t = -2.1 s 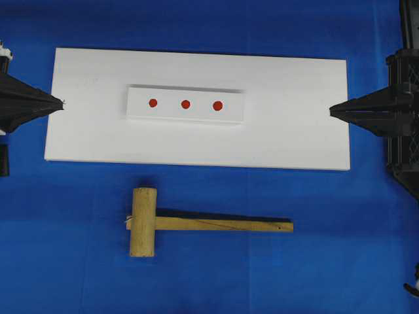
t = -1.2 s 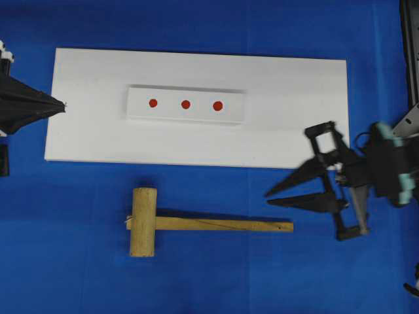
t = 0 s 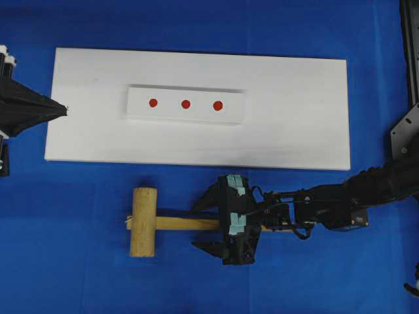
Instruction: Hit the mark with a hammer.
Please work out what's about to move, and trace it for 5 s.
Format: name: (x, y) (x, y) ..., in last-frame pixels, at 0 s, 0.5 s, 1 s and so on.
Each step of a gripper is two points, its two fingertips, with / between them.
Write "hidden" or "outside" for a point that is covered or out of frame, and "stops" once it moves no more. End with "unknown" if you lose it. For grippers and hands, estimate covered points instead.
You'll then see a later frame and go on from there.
wooden mallet: (209, 223) (209, 222) (212, 215) (212, 191) (210, 158) (208, 125) (205, 106) (202, 98) stops
robot's left gripper: (64, 106)/(64, 110) (64, 106)/(64, 110) (64, 106)/(64, 110) (64, 106)/(64, 109) (64, 106)/(64, 109) (64, 106)/(64, 110) (64, 106)/(63, 109) (65, 104)/(64, 112) (73, 79)/(64, 129) (130, 77)/(129, 124) (138, 90)/(138, 113)
robot's right gripper: (192, 246)/(195, 206) (191, 226)/(192, 219) (190, 223)/(190, 216) (195, 206)/(195, 198) (189, 132)/(190, 125) (188, 123)/(189, 114) (183, 104)/(182, 96) (181, 97)/(181, 90) stops

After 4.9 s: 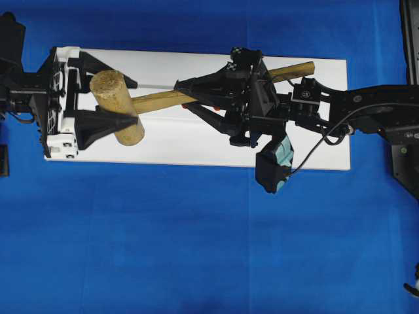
wooden mallet: (202, 98) (202, 99) (202, 103) (202, 104) (202, 106) (202, 109) (202, 109) (203, 110) (205, 111) (206, 110) (208, 87)
robot's left gripper: (138, 83)/(138, 119) (138, 93)/(138, 116) (138, 95)/(138, 120) (138, 94)/(138, 122) (138, 97)/(138, 126) (138, 99)/(138, 127) (138, 99)/(137, 127) (135, 85)/(134, 137) (82, 86)/(79, 139) (45, 90)/(41, 142) (46, 92)/(41, 144)
robot's right gripper: (181, 97)/(180, 90) (182, 97)/(181, 87) (191, 120)/(186, 69) (199, 138)/(193, 82) (197, 126)/(197, 73) (198, 111)/(198, 106) (198, 111)/(198, 105) (199, 111)/(199, 105) (205, 113)/(205, 108) (206, 113)/(206, 107) (208, 84)/(209, 79)

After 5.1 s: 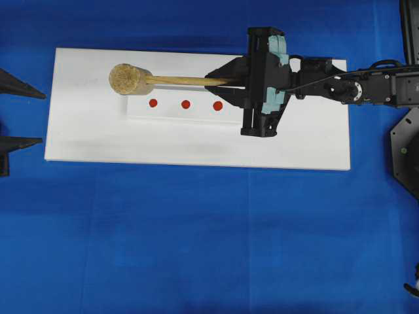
wooden mallet: (208, 81) (214, 103) (230, 96) (244, 93) (251, 103) (267, 98) (278, 100) (283, 109) (280, 104) (260, 102) (215, 106)
robot's right gripper: (208, 84)/(209, 79) (214, 111)/(215, 107) (226, 92)/(227, 87) (243, 97)/(243, 92) (251, 114)/(252, 110) (258, 100)/(260, 95) (281, 96)/(282, 91) (282, 117)/(283, 113) (281, 105)/(282, 101) (256, 108)/(257, 103) (203, 110)/(204, 105)

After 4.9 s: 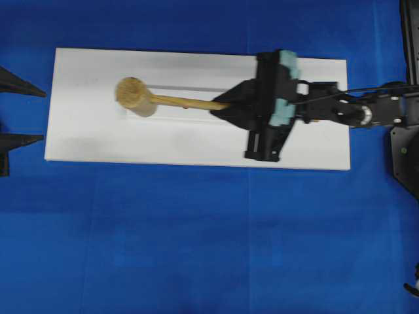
wooden mallet: (218, 106) (200, 109) (200, 109) (200, 109) (200, 110) (200, 112) (200, 113) (199, 113) (197, 113) (196, 114) (198, 122)
robot's left gripper: (47, 91)/(43, 141) (48, 89)/(45, 140) (89, 84)/(89, 134) (147, 80)/(149, 131) (148, 93)/(149, 119) (148, 95)/(149, 121) (148, 95)/(149, 121) (144, 96)/(148, 116) (138, 119)/(145, 121) (139, 124)/(145, 127) (139, 130)/(144, 134)
robot's right gripper: (211, 109)/(212, 105) (196, 112)/(197, 107) (196, 112)/(197, 108) (196, 113)/(197, 108) (196, 114)/(197, 110) (196, 119)/(196, 114) (192, 141)/(199, 92) (192, 137)/(198, 88) (192, 132)/(197, 82) (192, 135)/(196, 86) (194, 121)/(194, 113)

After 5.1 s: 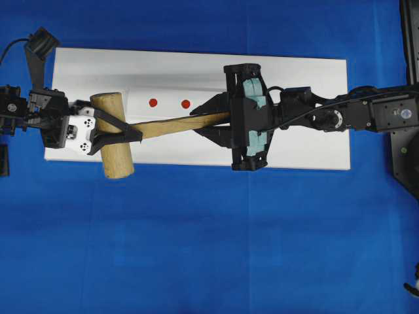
wooden mallet: (198, 124) (198, 123) (204, 122) (223, 119) (230, 130) (228, 172) (222, 205) (213, 215) (207, 220) (206, 222) (205, 222)
robot's left gripper: (139, 130)/(144, 134) (140, 130)/(145, 134) (137, 128)/(147, 137) (102, 127)/(110, 137) (90, 119)/(95, 133) (93, 81)/(97, 122) (93, 73)/(96, 119) stops
robot's right gripper: (194, 122)/(194, 114) (194, 123)/(195, 115) (195, 123)/(195, 115) (224, 119)/(224, 112) (227, 122)/(227, 114) (223, 172)/(224, 164) (218, 210)/(219, 202) (212, 217)/(213, 210) (210, 226)/(211, 219) (212, 227)/(212, 221) (208, 242)/(212, 205)

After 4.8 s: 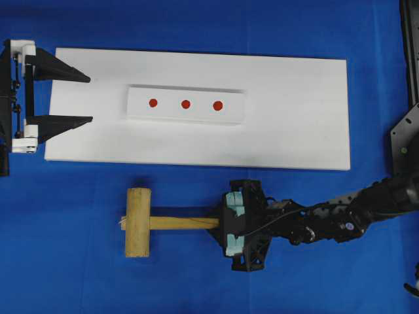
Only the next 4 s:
robot's left gripper: (91, 76)/(94, 121) (91, 77)/(94, 122) (88, 75)/(91, 121) (74, 73)/(76, 120) (52, 87)/(49, 135) (50, 104)/(44, 151) stops
robot's right gripper: (211, 231)/(212, 219) (212, 243)/(215, 203) (230, 201)/(232, 156) (275, 134)/(282, 90) (328, 135)/(331, 92) (331, 145)/(333, 107) stops

